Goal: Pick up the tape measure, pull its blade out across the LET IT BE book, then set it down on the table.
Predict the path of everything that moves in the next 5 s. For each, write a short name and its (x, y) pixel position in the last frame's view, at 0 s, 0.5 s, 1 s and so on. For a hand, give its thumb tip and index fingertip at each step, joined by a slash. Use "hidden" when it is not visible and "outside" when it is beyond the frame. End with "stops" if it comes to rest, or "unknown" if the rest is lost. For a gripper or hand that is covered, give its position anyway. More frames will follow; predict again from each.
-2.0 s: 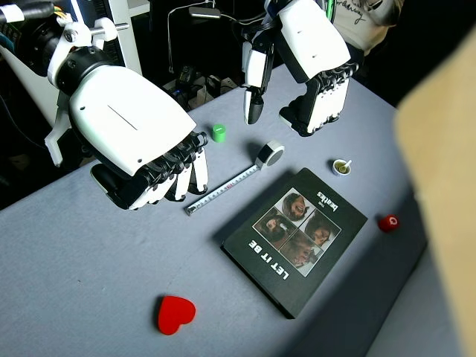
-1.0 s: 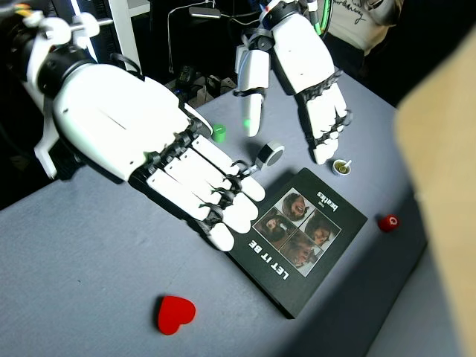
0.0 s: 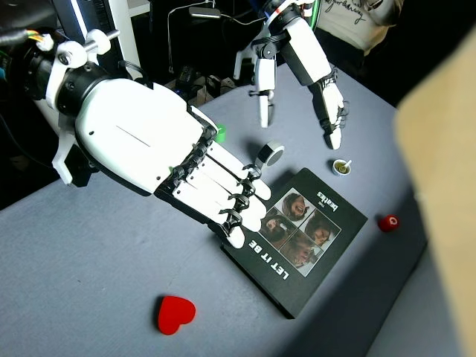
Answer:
left robot hand: (219, 138)/(269, 197) (225, 127)/(279, 188) (234, 116)/(291, 169) (234, 116)/(285, 172) (233, 113)/(283, 176) (235, 109)/(285, 173) stops
right robot hand: (265, 126)/(334, 148) (253, 126)/(317, 152) (246, 126)/(305, 158) (243, 129)/(294, 163) (249, 133)/(293, 164) (253, 136)/(295, 164) (254, 138)/(294, 165) (255, 140)/(293, 166) (256, 143)/(293, 167) (257, 146)/(294, 170) (255, 147)/(279, 164)

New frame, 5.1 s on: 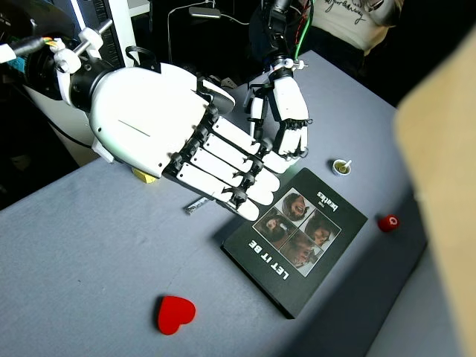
grey tape measure: (246, 168) (240, 161) (271, 167) (297, 172) (303, 178) (310, 183) (315, 186) stops
left robot hand: (234, 106)/(286, 170) (232, 106)/(284, 168) (264, 124)/(317, 176) (290, 142)/(341, 185) (290, 162)/(327, 193) (290, 182)/(313, 201) (286, 197)/(303, 210) (289, 202)/(304, 215) (290, 201)/(306, 213) (293, 201)/(307, 211) (296, 200)/(309, 209)
right robot hand: (254, 147)/(275, 163) (251, 144)/(268, 156) (282, 145)/(301, 160) (308, 147)/(329, 163) (314, 151)/(333, 169) (320, 155)/(337, 175) (324, 158)/(341, 178) (325, 158)/(343, 178) stops

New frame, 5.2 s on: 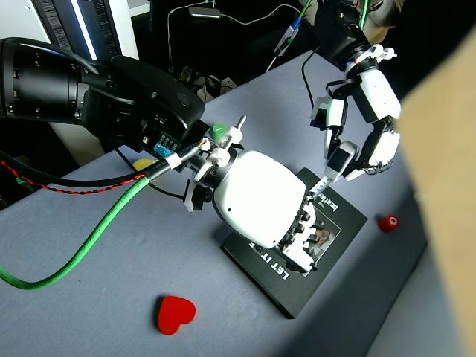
grey tape measure: (318, 185) (319, 184) (320, 184) (320, 183) (319, 184) (316, 187) (312, 190) (309, 194) (304, 199) (300, 203) (297, 208)
left robot hand: (297, 200)/(309, 208) (299, 200)/(309, 206) (301, 200)/(308, 204) (301, 200)/(306, 203) (292, 204)/(298, 207) (278, 218)/(285, 222) (263, 235)/(269, 240) (247, 252)/(254, 257) (229, 271)/(236, 276) (216, 287)/(223, 291) (207, 302)/(214, 306)

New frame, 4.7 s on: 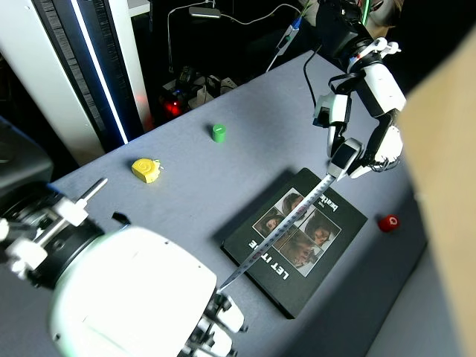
grey tape measure: (299, 205) (296, 210) (296, 211) (297, 213) (305, 212) (318, 209) (327, 207) (327, 206) (327, 204) (327, 204) (317, 209)
left robot hand: (212, 292)/(219, 296) (203, 309)/(210, 313) (214, 278)/(245, 317) (224, 247)/(281, 321) (228, 197)/(295, 276) (228, 134)/(294, 199) (227, 99)/(293, 155) (225, 107)/(291, 160) (223, 115)/(289, 164) stops
right robot hand: (330, 156)/(351, 176) (332, 155)/(353, 175) (332, 155)/(354, 174) (332, 155)/(354, 174) (336, 155)/(357, 174) (342, 156)/(362, 174) (346, 157)/(364, 175) (346, 157)/(363, 175) (346, 158)/(362, 175) (346, 158)/(362, 175) (342, 161)/(360, 179)

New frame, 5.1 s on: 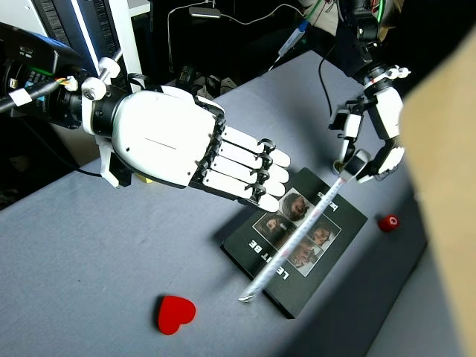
grey tape measure: (315, 210) (297, 194) (261, 164) (251, 167) (263, 176) (261, 180) (265, 184) (269, 187) stops
left robot hand: (224, 117)/(289, 162) (224, 117)/(289, 161) (223, 117)/(288, 162) (221, 119)/(287, 163) (220, 120)/(286, 164) (220, 120)/(286, 164) (221, 120)/(286, 163) (221, 121)/(283, 164) (220, 125)/(271, 170) (208, 145)/(228, 165) (206, 146)/(223, 163)
right robot hand: (341, 161)/(359, 180) (331, 139)/(347, 159) (301, 120)/(312, 141) (294, 127)/(303, 147) (298, 134)/(308, 153) (294, 138)/(305, 155) (299, 137)/(329, 162) (306, 138)/(356, 173) (316, 148)/(369, 193) (322, 149)/(339, 135) (283, 152)/(300, 142)

